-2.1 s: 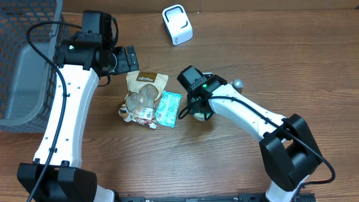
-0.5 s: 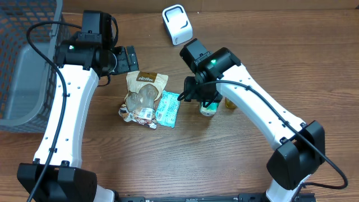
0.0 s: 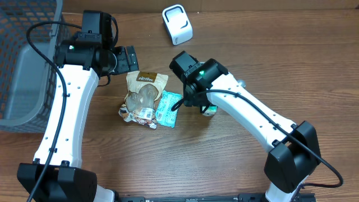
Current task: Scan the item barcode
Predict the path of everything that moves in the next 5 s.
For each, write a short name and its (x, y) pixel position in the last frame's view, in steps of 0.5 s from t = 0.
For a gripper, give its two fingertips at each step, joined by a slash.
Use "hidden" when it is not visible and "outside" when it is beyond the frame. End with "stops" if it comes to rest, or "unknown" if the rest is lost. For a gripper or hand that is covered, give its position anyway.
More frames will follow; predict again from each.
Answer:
small teal tissue pack: (209, 105) hidden hidden hidden (180, 109) (176, 115) (177, 106) (180, 117) stops
robot's right gripper: (194, 100)/(208, 100) (199, 102)/(209, 101) (206, 102)/(207, 102) (197, 97)/(197, 97) (177, 104)/(177, 104) (175, 110)/(175, 110) (177, 103)/(177, 103) (181, 115)/(181, 115) (183, 115)/(183, 115) (181, 115)/(182, 115) (185, 112)/(187, 112)

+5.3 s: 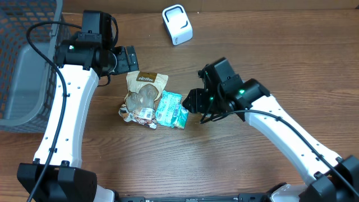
robot's right gripper: (186, 105)/(199, 105) (201, 88)/(225, 88) (226, 77)/(255, 80) (232, 77)/(262, 79) (232, 76)/(263, 79) (232, 74)/(262, 77) (230, 79)/(259, 81) (228, 89)/(251, 90) (232, 90)/(247, 91) (241, 89)/(249, 90) (240, 88)/(246, 89)

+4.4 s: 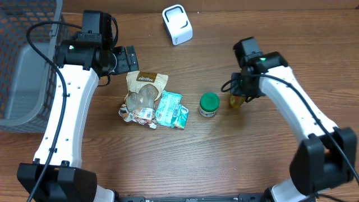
yellow bottle with silver cap: (239, 94) (240, 89) (218, 107) (211, 112) (210, 112) (209, 112) (209, 115) (213, 99) (208, 70) (192, 25) hidden
robot's right gripper: (238, 91)/(247, 91) (242, 86)/(249, 87) (223, 102)/(227, 101) (218, 106)/(221, 105) (218, 106)/(221, 105) (217, 106)/(220, 105) (218, 109)/(220, 108) (217, 101)/(220, 100) (211, 61)/(218, 61) (189, 22)/(197, 18) (180, 17)/(186, 11)

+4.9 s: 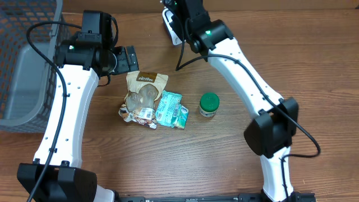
yellow bottle with silver cap: hidden hidden hidden (182, 9) hidden hidden (273, 62) (270, 79) stops
robot's right gripper: (181, 18)/(187, 13) (177, 8)/(183, 3) (177, 7)/(182, 2) (179, 14)/(184, 9) (181, 17)/(186, 13) (236, 22)/(244, 20) (274, 56)/(281, 57) (271, 71)/(279, 73) (269, 73)/(280, 75) (266, 71)/(283, 74) (264, 60)/(281, 63)

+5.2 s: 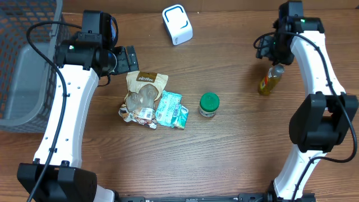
white jar with green lid: (209, 105) (209, 105) (209, 105) (209, 105) (209, 105) (209, 105) (207, 104) (207, 104) (217, 99) (216, 97) (213, 96)
robot's right gripper: (258, 56)/(274, 59) (225, 64)/(243, 65) (202, 78)/(228, 81) (200, 88)/(221, 92) (206, 99)/(225, 109) (201, 98)/(221, 111) (198, 102)/(215, 111) (203, 103)/(217, 108) (210, 100)/(227, 101) (213, 94)/(230, 94) (201, 99)/(225, 96)

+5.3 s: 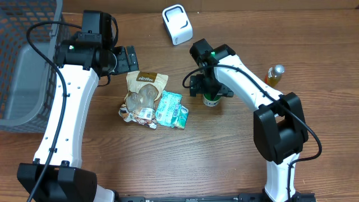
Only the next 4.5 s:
robot's right gripper: (198, 94)/(223, 95) (201, 90)/(225, 94) (202, 90)/(224, 94) (207, 95)/(222, 97) (203, 100)/(228, 99) (203, 92)/(228, 93) (203, 96)/(225, 97) stops

